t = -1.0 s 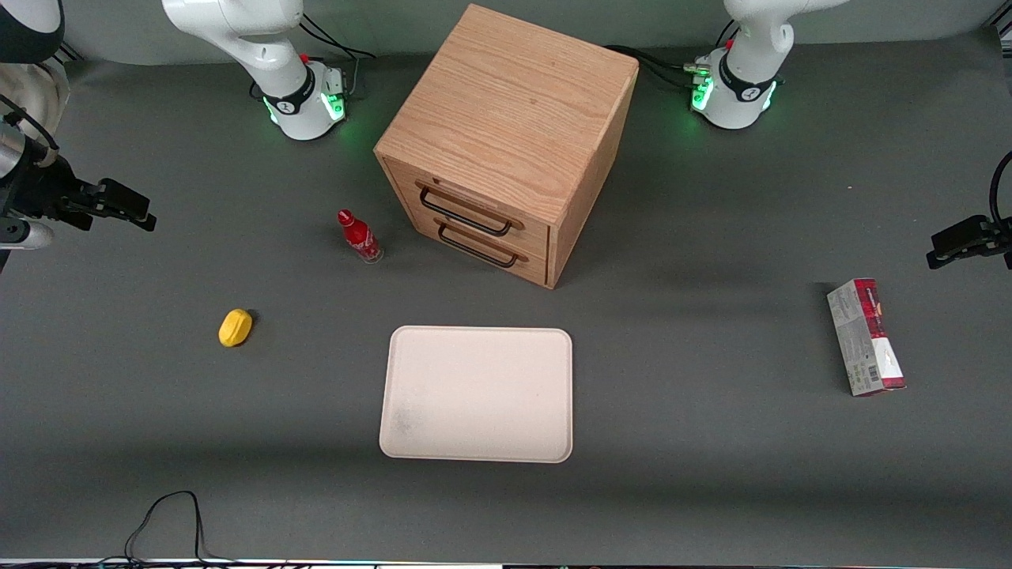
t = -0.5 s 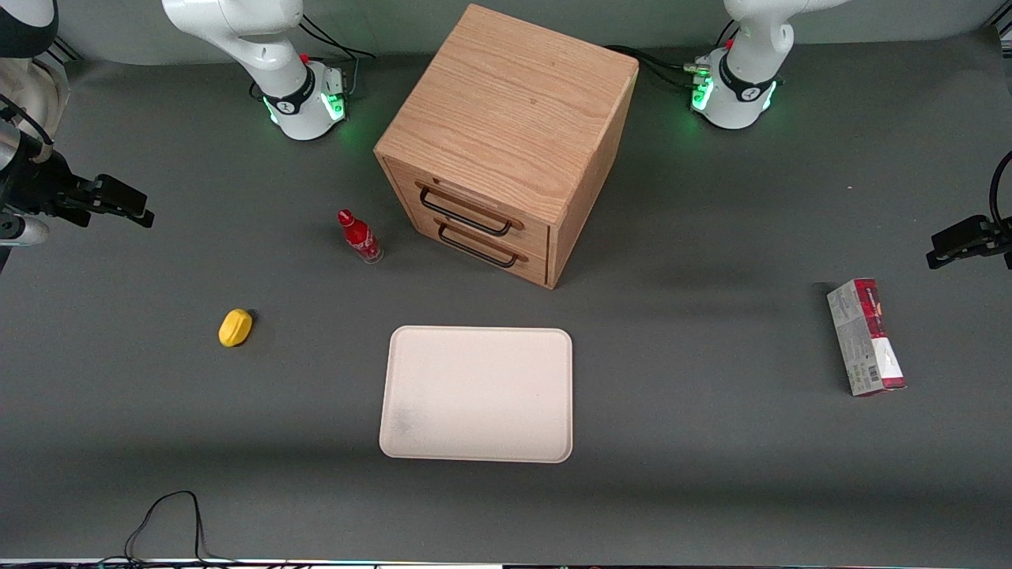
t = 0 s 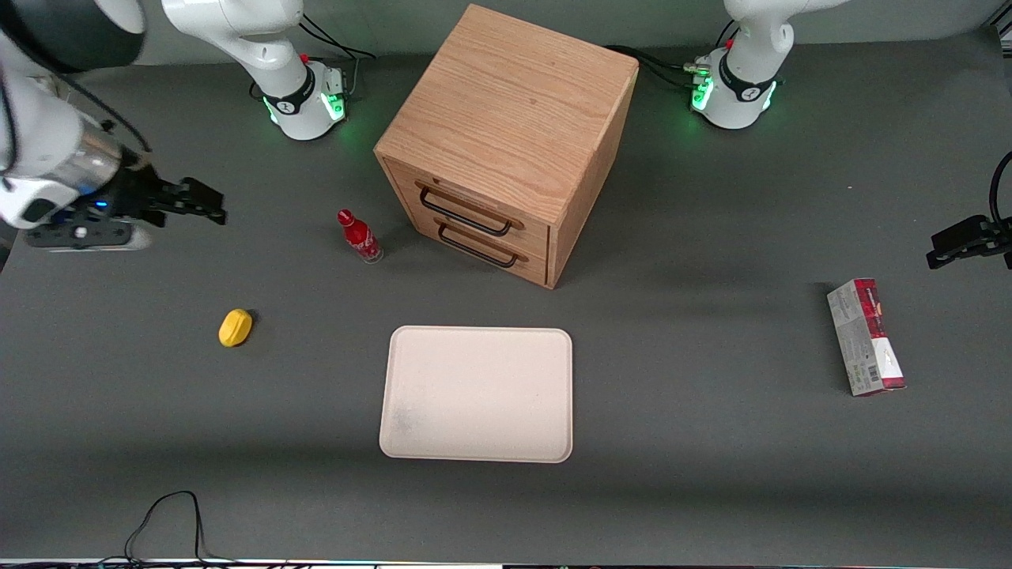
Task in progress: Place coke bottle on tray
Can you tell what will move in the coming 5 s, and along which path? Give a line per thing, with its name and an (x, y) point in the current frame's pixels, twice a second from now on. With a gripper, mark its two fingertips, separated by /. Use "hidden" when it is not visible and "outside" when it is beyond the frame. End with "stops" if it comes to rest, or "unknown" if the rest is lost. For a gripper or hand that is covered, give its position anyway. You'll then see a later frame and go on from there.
red coke bottle: (359, 236) (359, 236) (359, 236) (359, 236) (359, 236) (359, 243) (335, 256) (298, 273) (316, 351) (367, 405) (397, 420)
gripper: (169, 222)/(225, 220) (286, 227)/(335, 225) (313, 232)/(358, 229) (327, 224)/(370, 221) (332, 223)/(366, 220) (342, 225)/(356, 224) (319, 235)/(335, 235) (265, 250)/(283, 251) (277, 332)/(296, 333) (339, 389)/(357, 389) (374, 405)/(390, 405)

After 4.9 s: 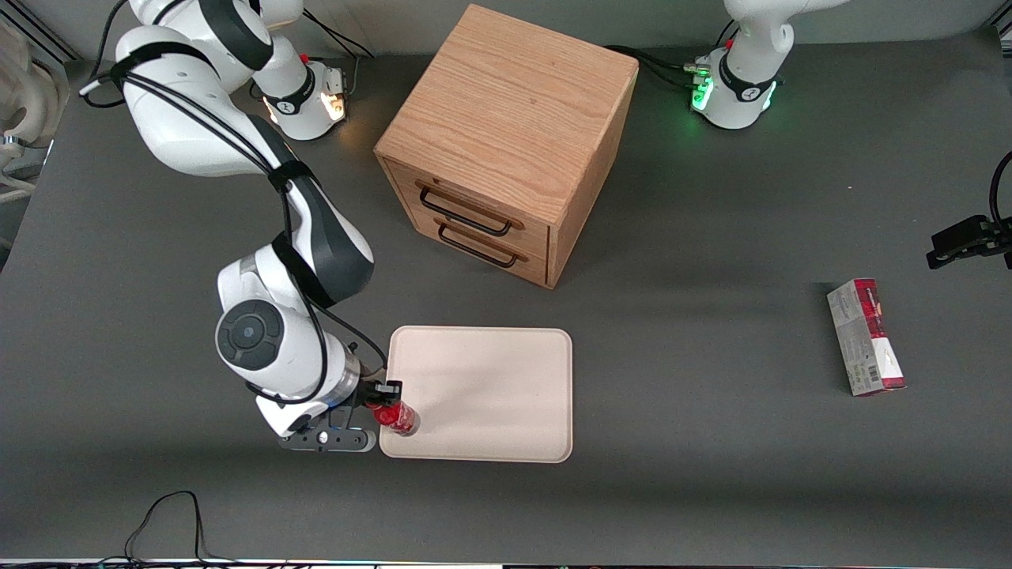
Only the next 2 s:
gripper: (370, 401)/(387, 402) (374, 411)/(390, 412) (366, 420)/(404, 422) (352, 424)/(402, 428) (261, 371)/(316, 370)

